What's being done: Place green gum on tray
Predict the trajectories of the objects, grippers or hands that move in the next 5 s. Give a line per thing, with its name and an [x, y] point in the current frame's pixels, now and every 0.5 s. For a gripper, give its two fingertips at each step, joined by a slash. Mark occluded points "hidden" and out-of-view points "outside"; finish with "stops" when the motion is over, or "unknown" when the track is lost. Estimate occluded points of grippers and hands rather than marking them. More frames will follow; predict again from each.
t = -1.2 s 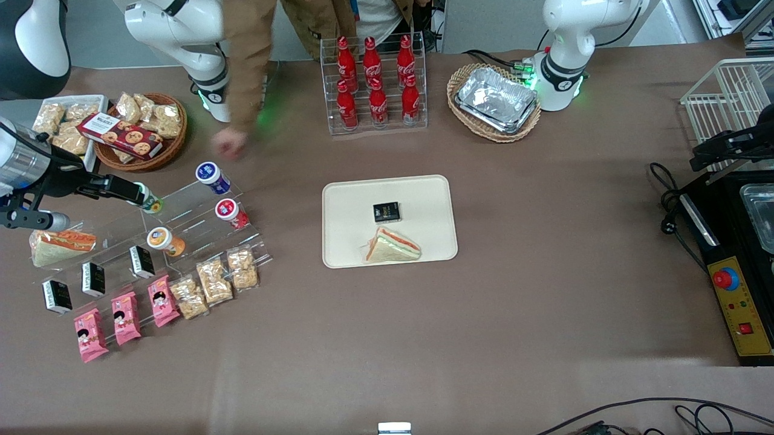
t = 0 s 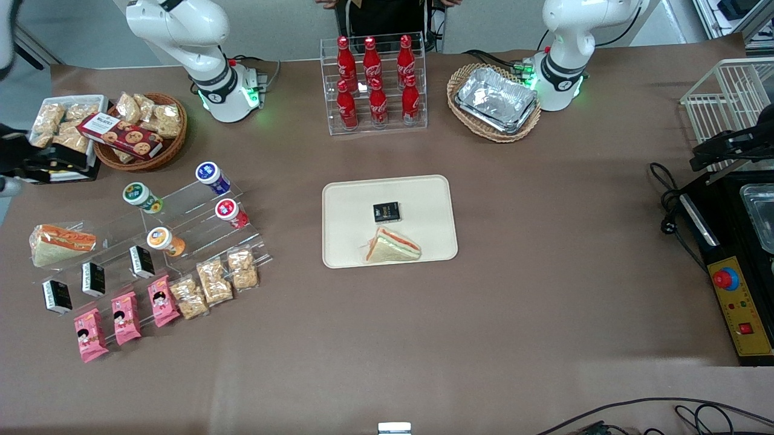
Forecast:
green gum bottle: [141, 197] [141, 197] [141, 197] [141, 198] [139, 199] [112, 195] [134, 179] [241, 171] [311, 187] [335, 200] [343, 203]
robot gripper: [87, 161]/[83, 173] [113, 166]/[108, 178] [138, 172]/[133, 183] [146, 183]/[140, 194] [147, 192]/[140, 204] [119, 184]/[112, 197] [141, 169]/[133, 181] [251, 158]/[242, 174] [323, 176]/[312, 191] [346, 191]/[333, 204] [355, 194]/[342, 209]

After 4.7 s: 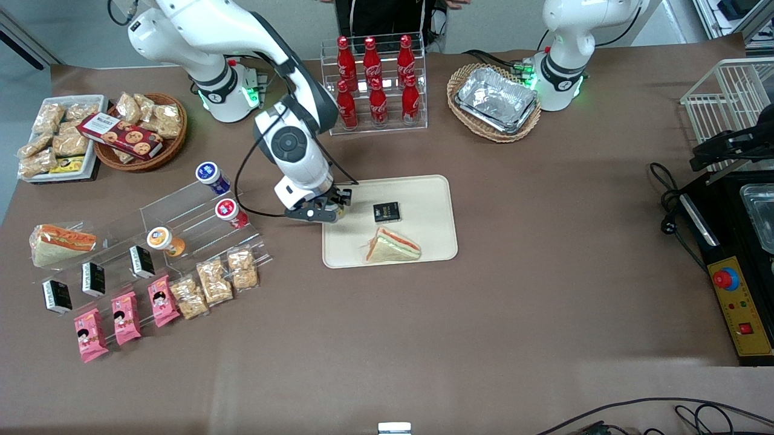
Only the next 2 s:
robot gripper: [350, 195]/[337, 208] [357, 194]/[344, 210] [337, 195]/[325, 211] [297, 199]/[290, 212] [258, 202]/[255, 214]

